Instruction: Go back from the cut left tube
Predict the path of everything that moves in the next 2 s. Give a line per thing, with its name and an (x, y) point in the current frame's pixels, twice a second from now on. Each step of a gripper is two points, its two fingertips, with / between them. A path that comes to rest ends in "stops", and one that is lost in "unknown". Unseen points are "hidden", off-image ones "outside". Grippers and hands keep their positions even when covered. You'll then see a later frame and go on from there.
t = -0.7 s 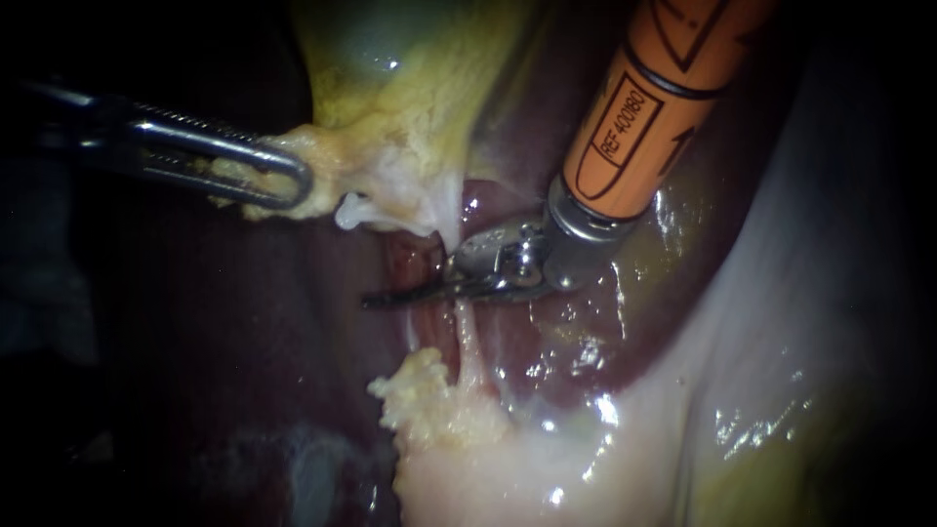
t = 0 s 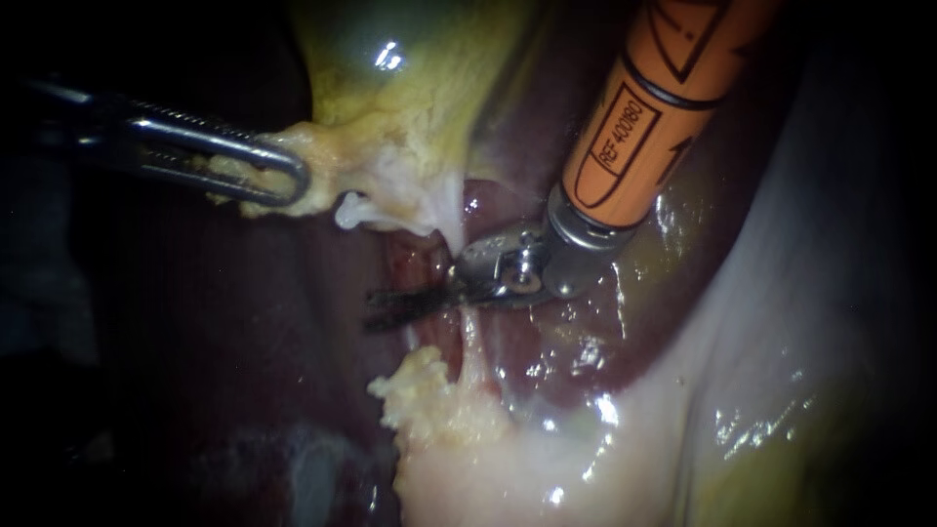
left gripper (forceps): (307, 177)/(300, 186) (307, 175)/(299, 183) (303, 170)/(296, 179) (300, 162)/(293, 171) (307, 154)/(300, 162)
right gripper (scissors): (369, 297)/(365, 325) (375, 289)/(372, 350) (408, 300)/(414, 372) (537, 265)/(546, 348) (587, 247)/(594, 328)

